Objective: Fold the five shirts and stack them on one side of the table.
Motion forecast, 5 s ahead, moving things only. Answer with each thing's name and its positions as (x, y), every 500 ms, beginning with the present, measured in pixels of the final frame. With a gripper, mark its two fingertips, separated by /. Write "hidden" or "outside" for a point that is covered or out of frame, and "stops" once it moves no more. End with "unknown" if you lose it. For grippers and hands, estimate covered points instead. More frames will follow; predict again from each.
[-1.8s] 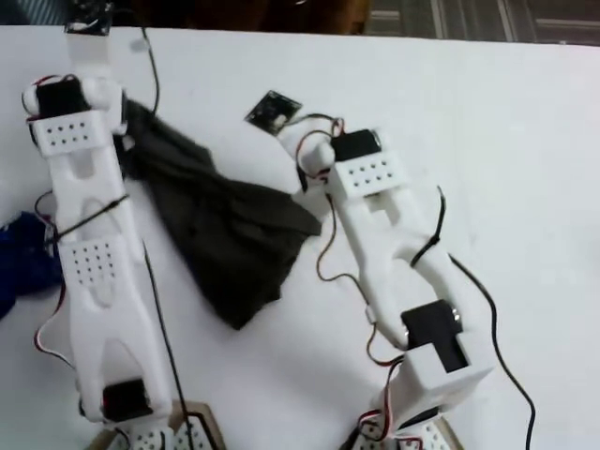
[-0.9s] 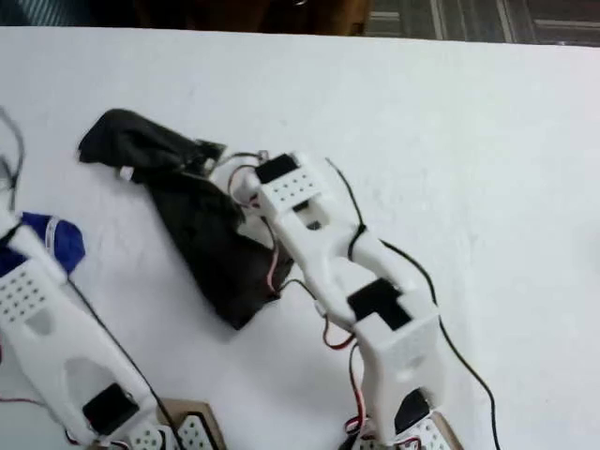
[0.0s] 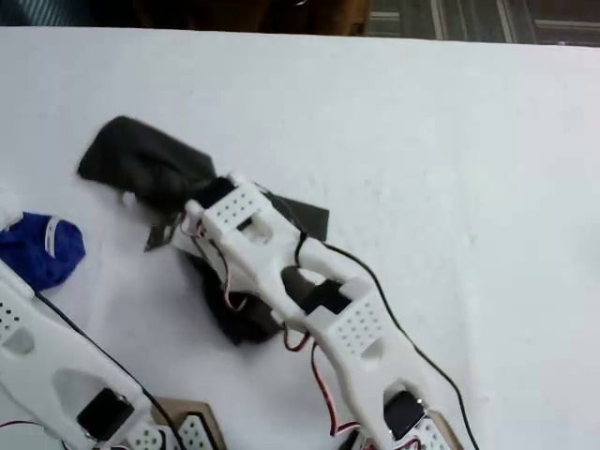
dark green printed T-shirt: (214, 221) (219, 234) (223, 236) (221, 236) (221, 236) (222, 236) (223, 236) (222, 236) (231, 241) stops
left gripper: outside (36, 229)/(56, 217) (109, 184)/(128, 176) (81, 184)/(99, 177) (85, 194)/(104, 188) (90, 197)/(107, 190) (105, 193)/(111, 190) (94, 181)/(99, 178) (157, 161)/(162, 159) (168, 159)/(173, 157) (163, 161)/(182, 159)
right gripper: (238, 272)/(247, 263) (268, 317)/(276, 309) (283, 274)/(308, 272) (285, 275)/(309, 278) stops

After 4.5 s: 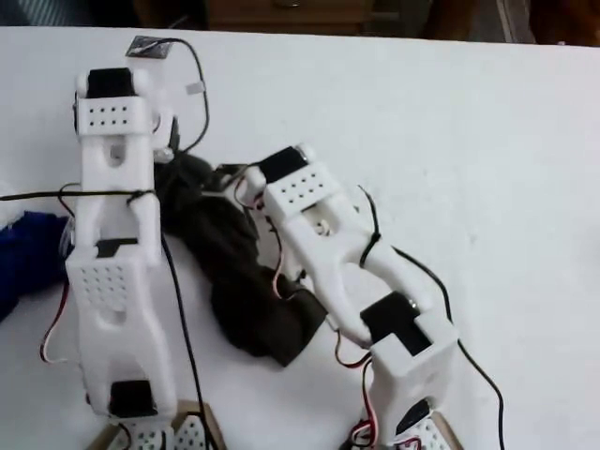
dark green printed T-shirt: (232, 242) (232, 242) (231, 241) (228, 240) (224, 238) (219, 236) stops
left gripper: (168, 159)/(173, 157) (163, 161)/(182, 159) (165, 157)/(185, 155) (155, 155)/(177, 152) (117, 171)/(138, 166) (72, 190)/(92, 183) (67, 198)/(87, 189) (78, 198)/(94, 192) (98, 188)/(103, 185) (88, 179)/(94, 176) (72, 159)/(78, 157)
right gripper: (285, 275)/(309, 278) (285, 275)/(309, 278) (285, 275)/(309, 278) (285, 275)/(309, 278) (285, 275)/(309, 278) (285, 275)/(309, 278) (285, 275)/(309, 278) (285, 275)/(309, 278) (285, 275)/(309, 278) (285, 274)/(310, 277) (290, 264)/(314, 272)

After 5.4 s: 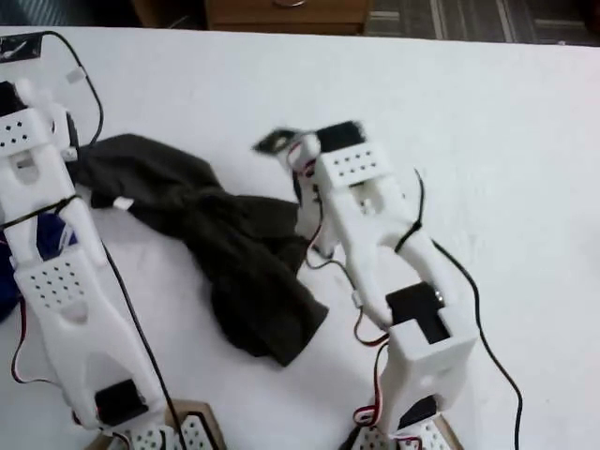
dark green printed T-shirt: (217, 234) (217, 234) (217, 234) (217, 234) (216, 233) (215, 231) (208, 223) (202, 211) (202, 234) (201, 257) (202, 267)
left gripper: (72, 159)/(78, 157) (72, 159)/(78, 157) (72, 159)/(78, 157) (72, 159)/(78, 157) (72, 159)/(78, 157) (69, 155)/(74, 152) (50, 136)/(57, 132) (34, 134)/(42, 130) (33, 166)/(48, 159) (32, 197)/(53, 188) (35, 215)/(58, 205)
right gripper: (307, 238)/(329, 256) (290, 299)/(312, 299) (274, 360)/(294, 343) (269, 376)/(287, 355) (278, 344)/(289, 331) (287, 303)/(293, 298) (296, 236)/(303, 230) (306, 213)/(313, 206) (320, 268)/(328, 261) (334, 323)/(342, 316) (340, 345)/(349, 337)

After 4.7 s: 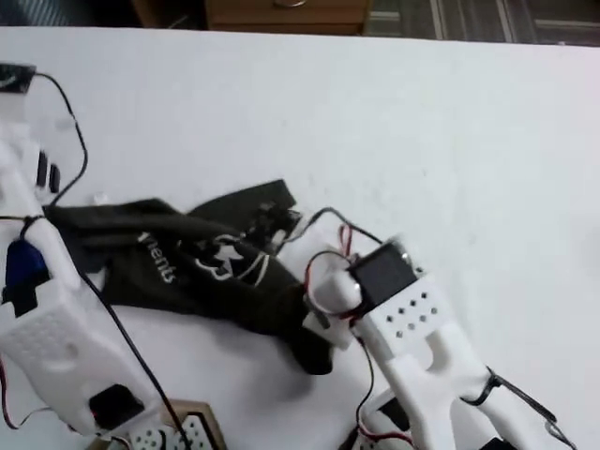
dark green printed T-shirt: (201, 266) (202, 267) (204, 268) (206, 269) (206, 269) (206, 268) (213, 270) (221, 272) stops
left gripper: (32, 210)/(55, 200) (37, 219)/(60, 209) (43, 228)/(64, 217) (51, 239)/(68, 230) (53, 228)/(59, 224) (48, 213)/(53, 209) stops
right gripper: (339, 345)/(348, 337) (341, 345)/(349, 337) (342, 344)/(351, 337) (342, 344)/(351, 337) (342, 344)/(351, 336) (344, 340)/(356, 331) (370, 318)/(392, 306) (374, 270)/(404, 259) (301, 222)/(326, 213) (275, 199)/(288, 194) (275, 185)/(282, 182)

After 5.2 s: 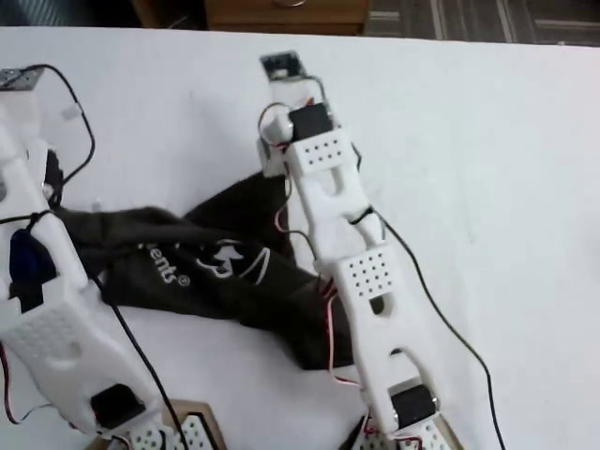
dark green printed T-shirt: (221, 269) (218, 267) (215, 265) (215, 264) (215, 264) (215, 264) (210, 260) (199, 258) (201, 266) (202, 266) (205, 261)
left gripper: (52, 211)/(58, 207) (47, 201)/(53, 197) (41, 191)/(48, 188) (40, 189)/(47, 186) (40, 189)/(47, 186) (40, 189)/(47, 186) (34, 180)/(40, 177) (24, 171)/(32, 167) (44, 186)/(50, 184) stops
right gripper: (274, 176)/(281, 173) (265, 184)/(280, 180) (256, 192)/(280, 187) (265, 196)/(288, 191) (273, 201)/(291, 195) (280, 200)/(289, 197) (279, 175)/(286, 172) (285, 145)/(296, 143) (268, 181)/(292, 175) (254, 197)/(270, 192) (264, 183)/(271, 180)

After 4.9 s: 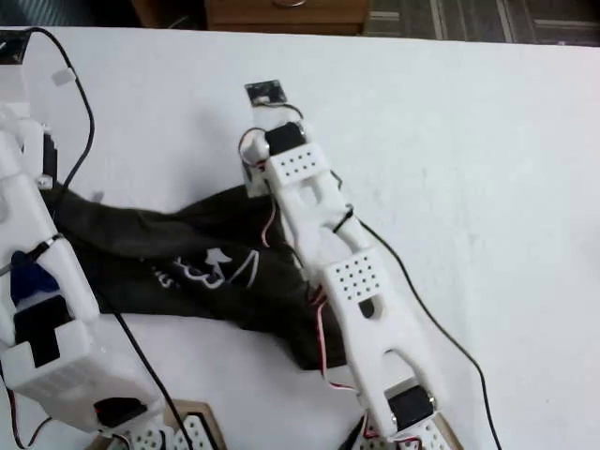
dark green printed T-shirt: (202, 266) (217, 242) (253, 208) (290, 250) (305, 303) (296, 289) (282, 224) (276, 179) (283, 172) (291, 189) (298, 216)
left gripper: (47, 189)/(53, 187) (42, 187)/(50, 184) (35, 195)/(44, 190) (15, 238)/(26, 235) (3, 276)/(10, 273) (29, 240)/(34, 236) (77, 155)/(82, 152) (112, 94)/(118, 91) (131, 89)/(137, 87) (151, 123)/(157, 120) (157, 169)/(163, 166)
right gripper: (258, 196)/(264, 193) (288, 130)/(295, 127) (336, 77)/(350, 70) (476, 161)/(492, 157) (570, 233)/(580, 234) (545, 200)/(551, 202) (461, 103)/(469, 102) (406, 40)/(416, 37) (399, 38)/(408, 35) (396, 70)/(406, 67) (396, 113)/(404, 112)

